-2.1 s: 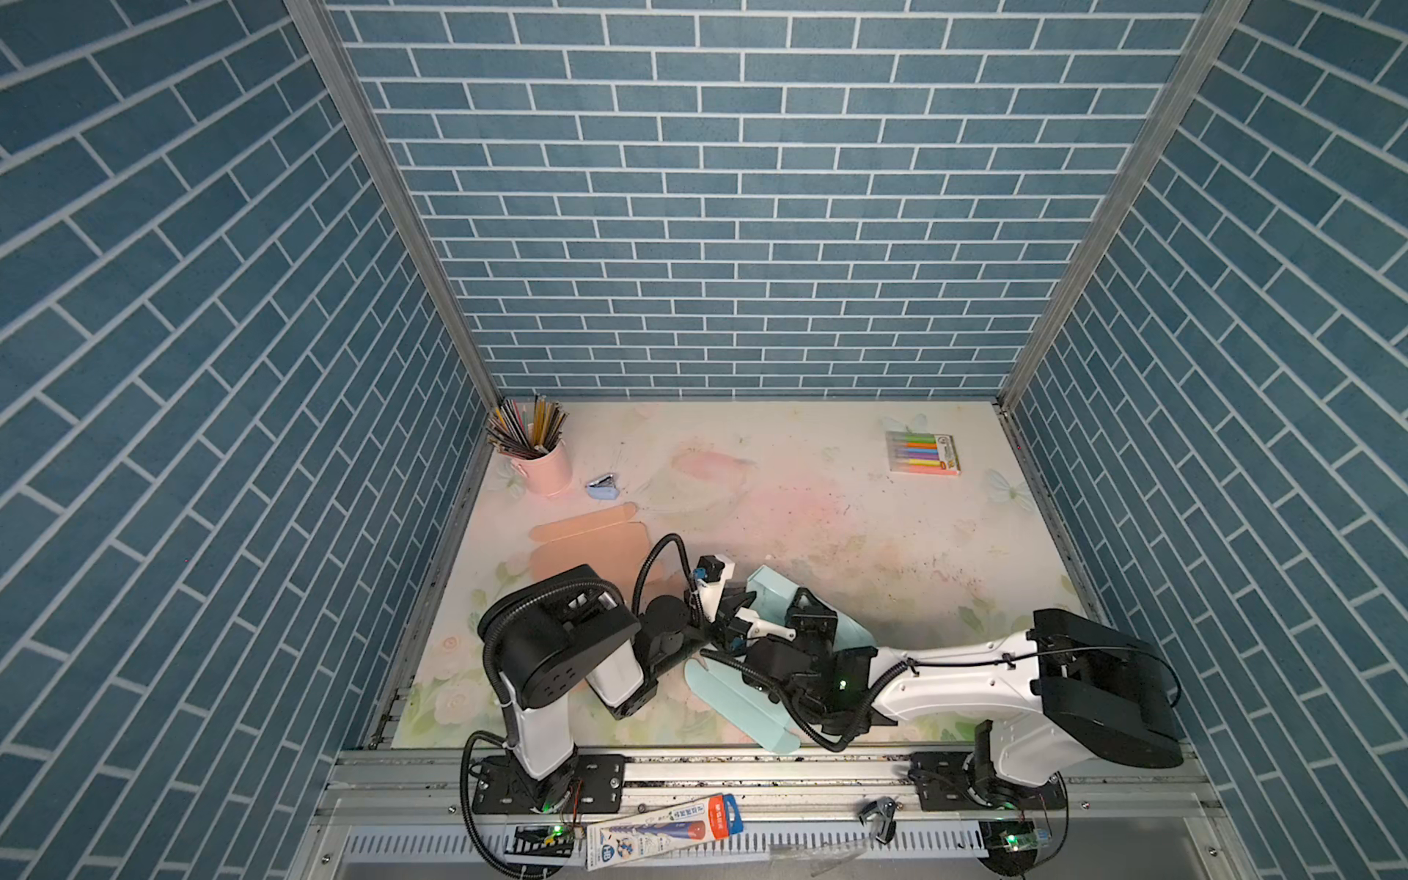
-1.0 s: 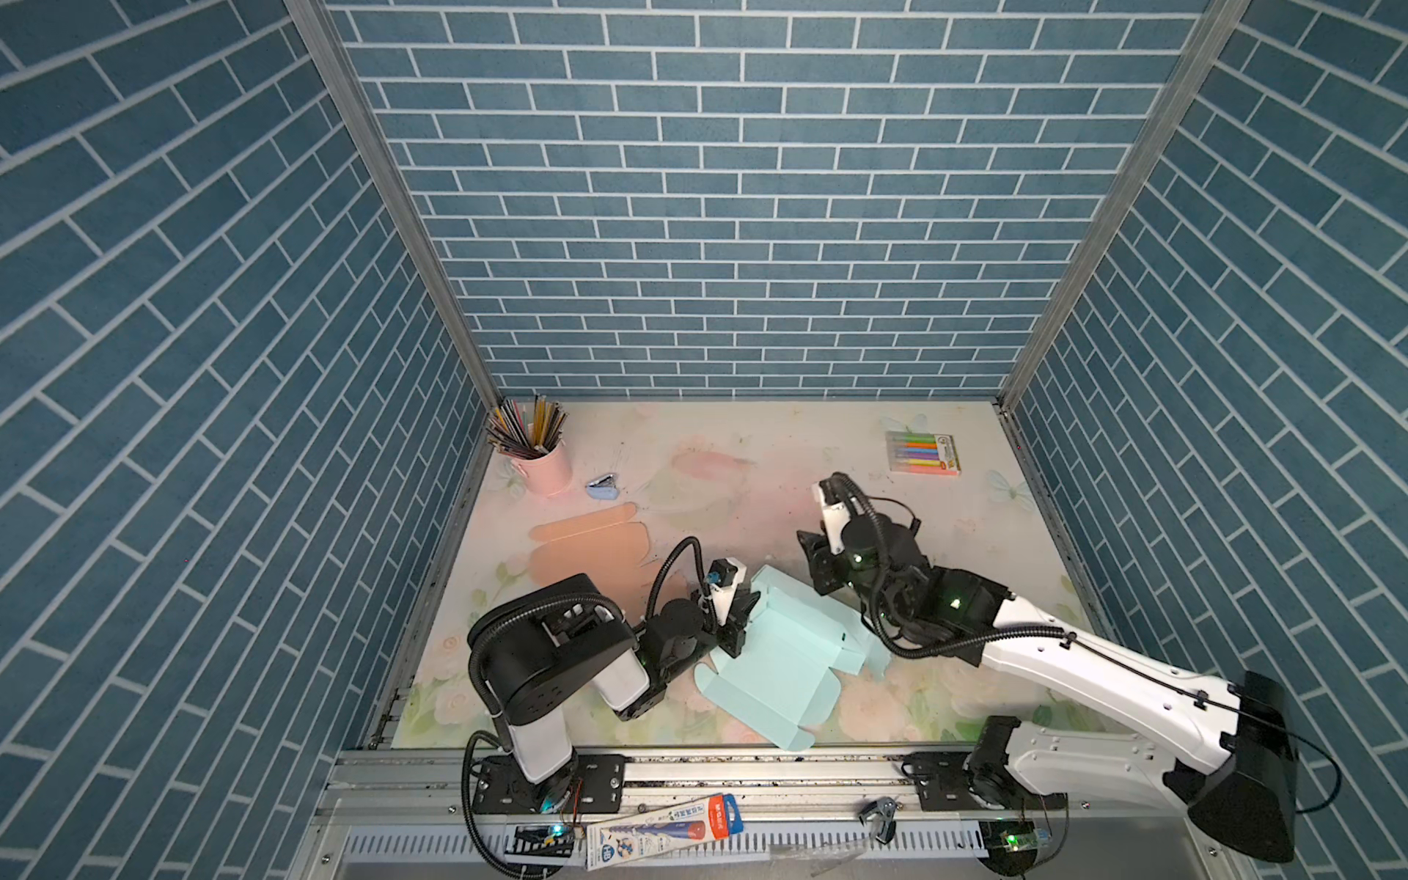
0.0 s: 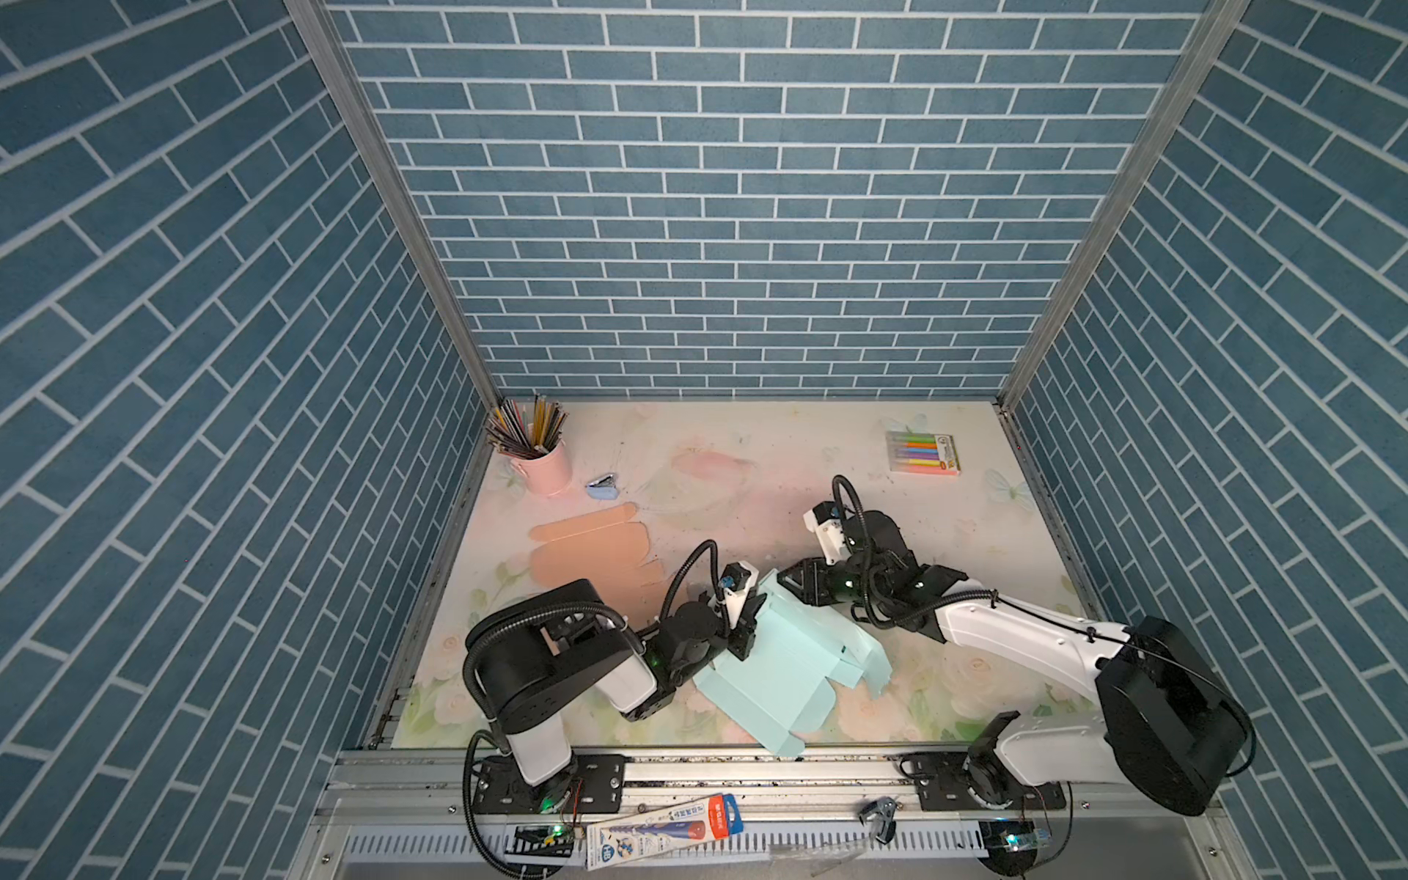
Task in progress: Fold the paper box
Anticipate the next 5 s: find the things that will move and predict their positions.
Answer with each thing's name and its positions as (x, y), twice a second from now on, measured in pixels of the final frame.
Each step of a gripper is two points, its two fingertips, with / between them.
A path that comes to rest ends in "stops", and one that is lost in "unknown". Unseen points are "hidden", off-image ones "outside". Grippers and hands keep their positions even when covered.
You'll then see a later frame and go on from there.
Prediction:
robot's right gripper: (779, 580)/(792, 578) (779, 587)/(791, 586) (782, 595)/(793, 596) (782, 596)/(791, 598) (782, 594)/(791, 596) (810, 562)/(820, 566) (809, 581)/(818, 585) (791, 596)/(801, 598) (790, 599)/(799, 601) (793, 598)/(802, 599) (817, 544)/(828, 543)

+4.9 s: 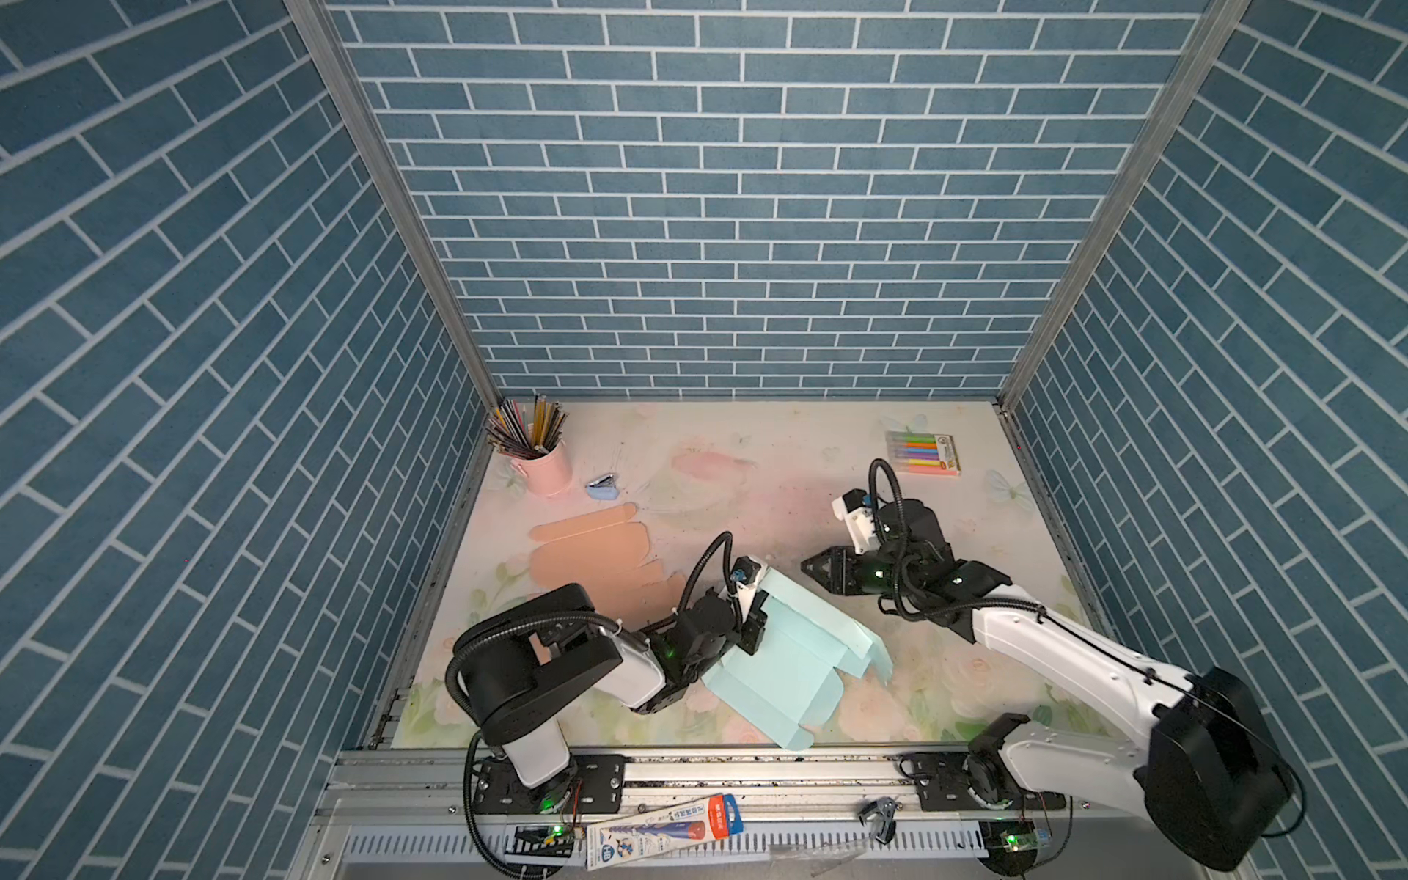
light blue paper box: (792, 653) (777, 626) (767, 609) (766, 607) (766, 603) (745, 582) (736, 568) stops
robot's left gripper: (765, 588)/(768, 590) (741, 559)/(744, 560) (725, 557)/(729, 557) (725, 556)/(728, 556) (728, 553)/(731, 553) (704, 538)/(707, 538) stops
robot's right gripper: (804, 563)/(815, 563) (836, 547)/(840, 546) (824, 555)/(825, 555) (826, 565)/(826, 565) (814, 557)/(814, 557) (808, 541)/(809, 540) (813, 563)/(814, 562) (814, 556)/(814, 556) (802, 542)/(802, 542) (791, 532)/(792, 532) (780, 525)/(780, 524)

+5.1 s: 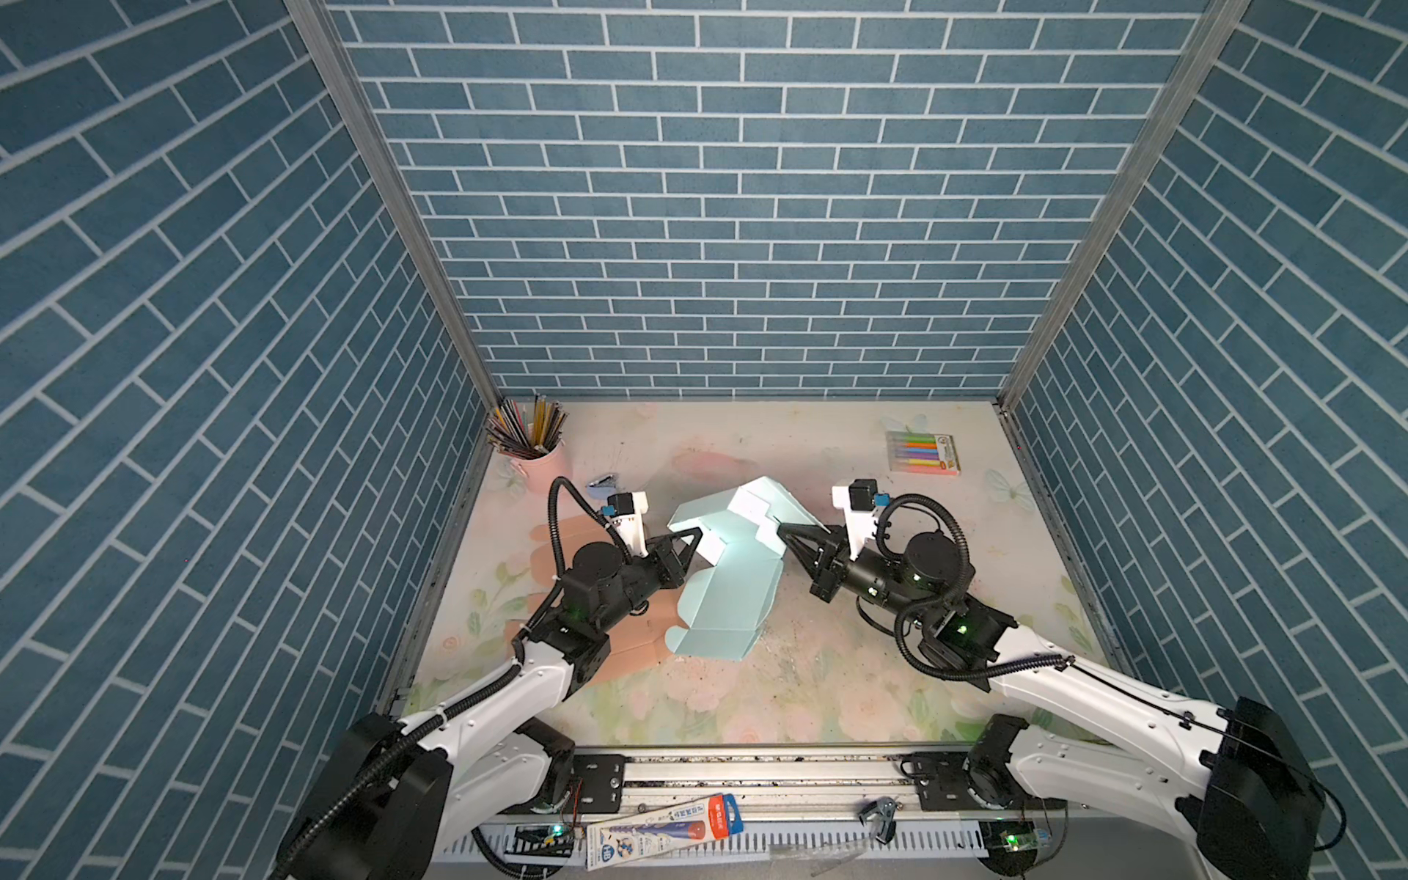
robot's left gripper: (698, 532)/(700, 531) (690, 535)/(691, 534) (693, 541)/(695, 541) (699, 543)/(701, 544) (701, 547)/(703, 547) stops
robot's right gripper: (781, 528)/(781, 528) (798, 566)/(806, 554) (822, 573)/(833, 542) (807, 556)/(819, 534) (792, 560)/(803, 538) (777, 559)/(790, 537) (774, 552)/(788, 534) (779, 546)/(793, 532) (780, 546)/(792, 535) (774, 556)/(787, 544) (762, 556)/(778, 543)

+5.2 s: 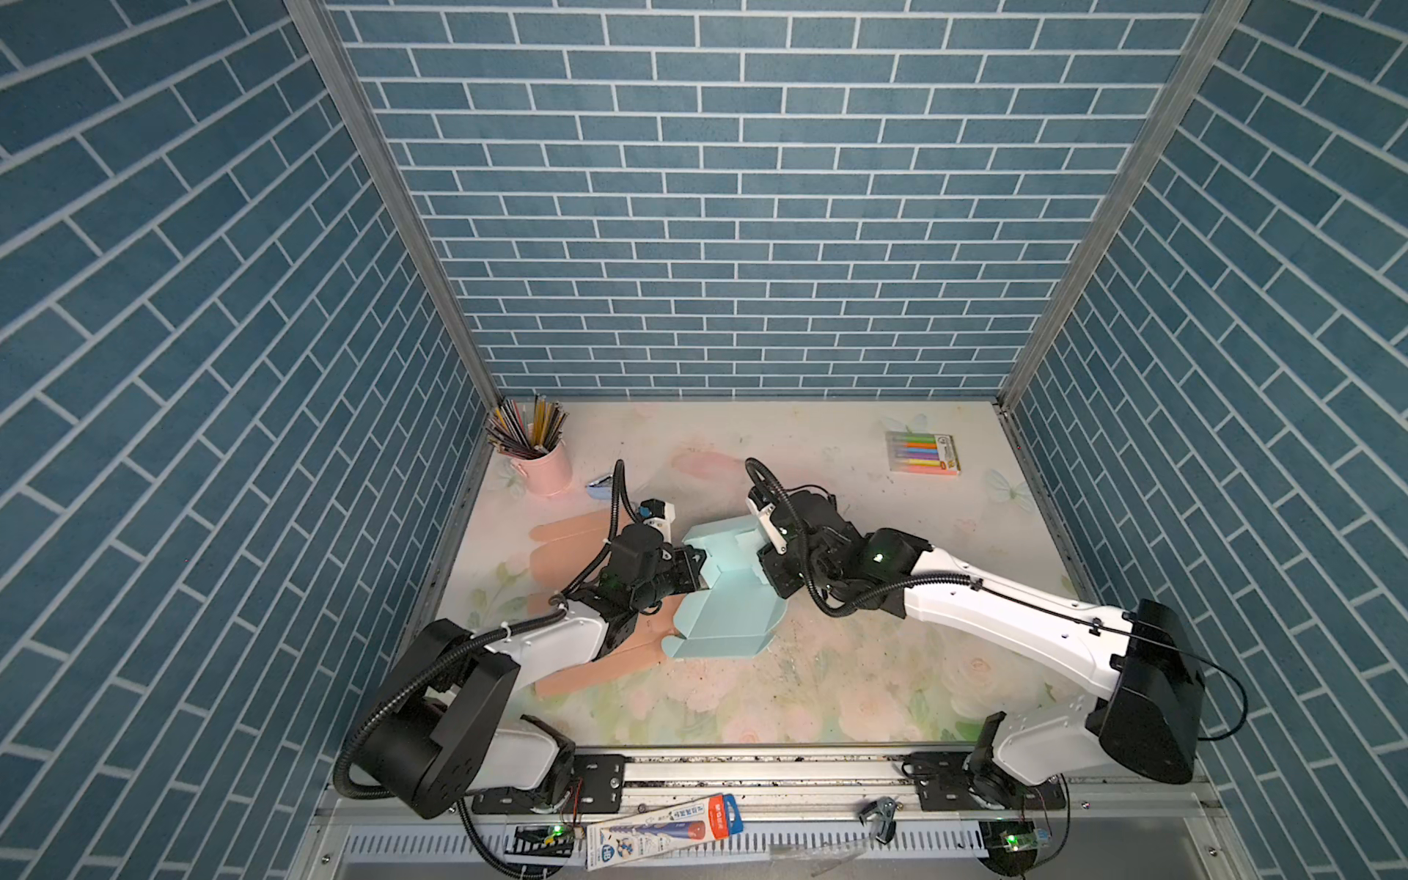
light blue paper box: (728, 587) (728, 590) (735, 596) (746, 601) (746, 602) (746, 600) (746, 598) (758, 590) stops
robot's right gripper: (759, 555)/(776, 543) (758, 552)/(775, 540) (767, 549)/(782, 539) (788, 542)/(795, 539) (794, 540)/(800, 538) (774, 548)/(792, 540) (781, 542)/(791, 537) (798, 529)/(801, 528) stops

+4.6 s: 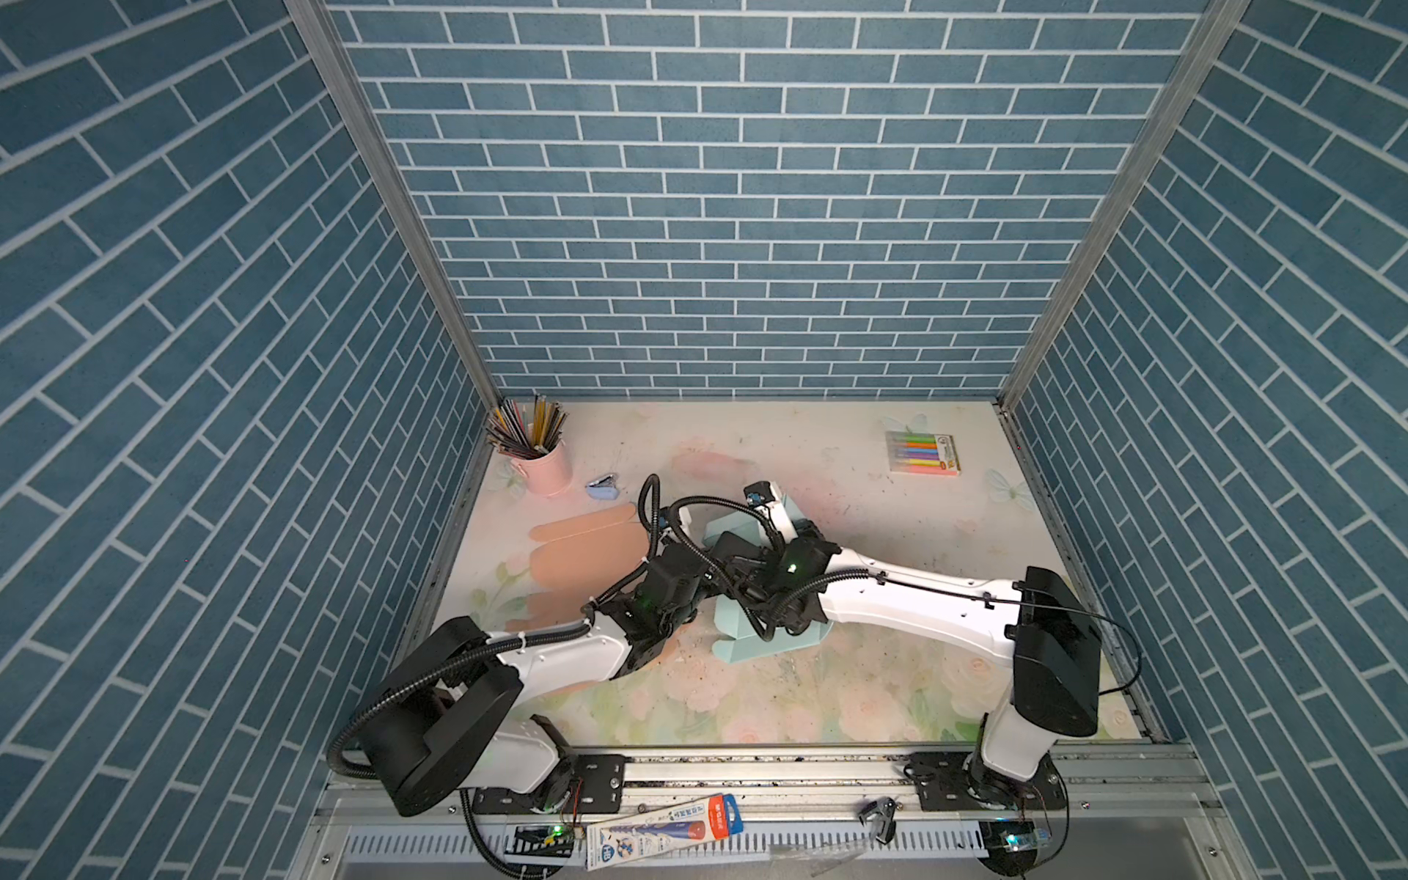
light blue paper box: (766, 583) (764, 583) (764, 582) (766, 579) (771, 607) (777, 636) (777, 641) (777, 646) (778, 645) stops
robot's left gripper: (723, 549)/(726, 549) (723, 549)/(726, 548) (724, 547)/(726, 546) (724, 539)/(727, 538) (743, 545)/(746, 546) (759, 567)/(761, 569) (761, 572)/(764, 574) (762, 577)/(765, 579) (762, 576)/(768, 580) (765, 581)/(773, 587) (754, 598)/(767, 607)
robot's right gripper: (799, 525)/(805, 522) (796, 527)/(805, 524) (785, 534)/(811, 525) (781, 541)/(830, 526) (799, 523)/(839, 513) (779, 552)/(810, 543) (772, 581)/(799, 574) (775, 590)/(800, 585) (784, 594)/(812, 590) stops

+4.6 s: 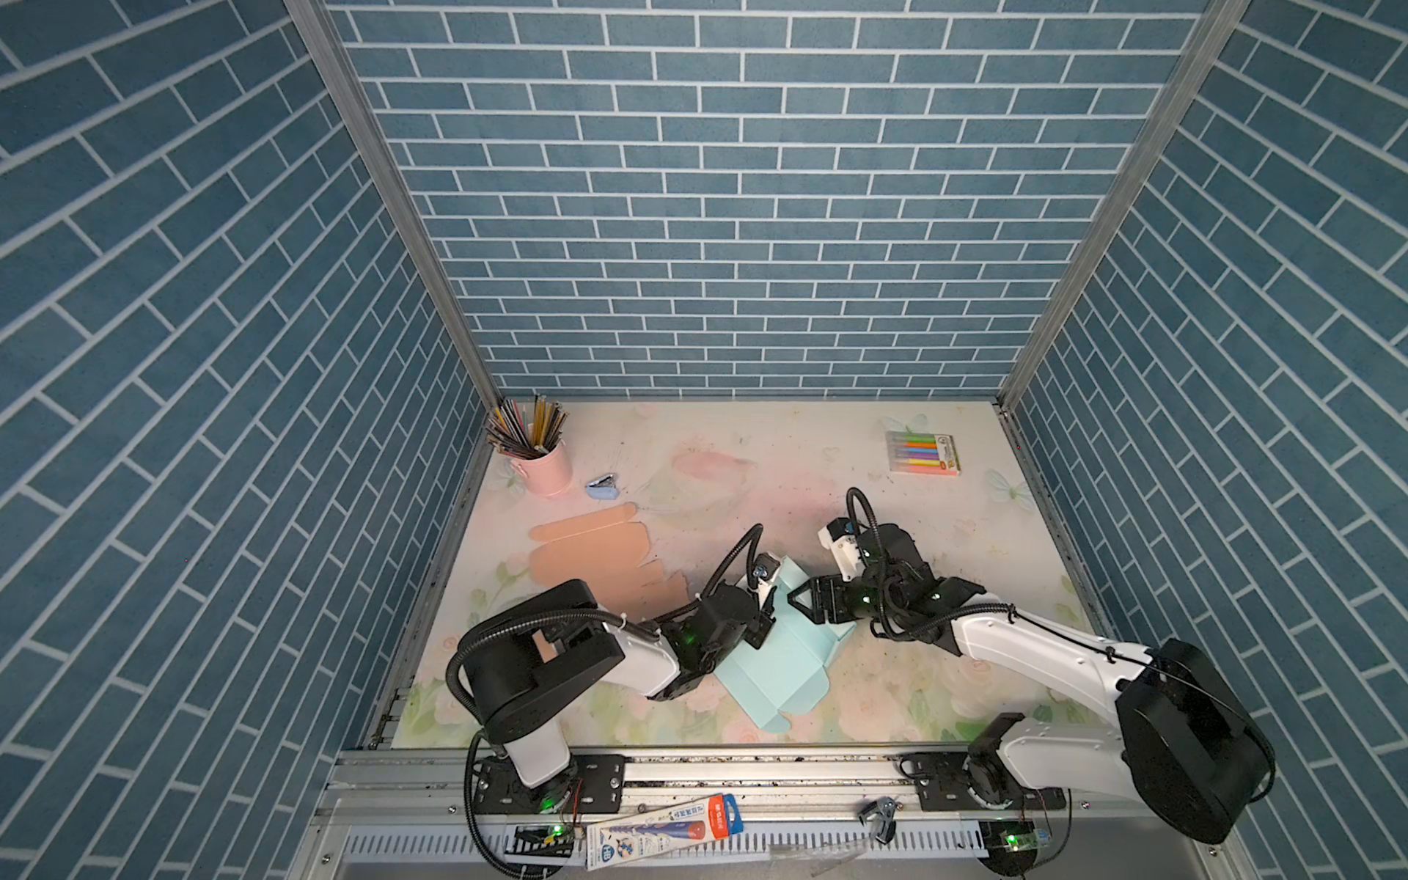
light blue paper box: (785, 645) (788, 639) (791, 634) (795, 630) (800, 628) (802, 623) (805, 621) (806, 619) (807, 619) (805, 616) (799, 600)
robot's left gripper: (766, 583)/(775, 590) (749, 600)/(764, 611) (745, 604)/(768, 616) (730, 609)/(774, 622) (727, 609)/(769, 617) (719, 620)/(758, 622) (734, 623)/(769, 620) (755, 629)/(770, 627) (759, 625)/(764, 624) (753, 620)/(755, 620) (750, 593)/(752, 593)
robot's right gripper: (790, 597)/(820, 593) (793, 596)/(820, 592) (798, 591)/(825, 588) (810, 589)/(834, 588) (820, 589)/(842, 590) (832, 587)/(851, 590) (837, 587)/(854, 592) (838, 589)/(855, 593) (837, 592)/(857, 597) (837, 597)/(861, 599) (842, 598)/(872, 596)

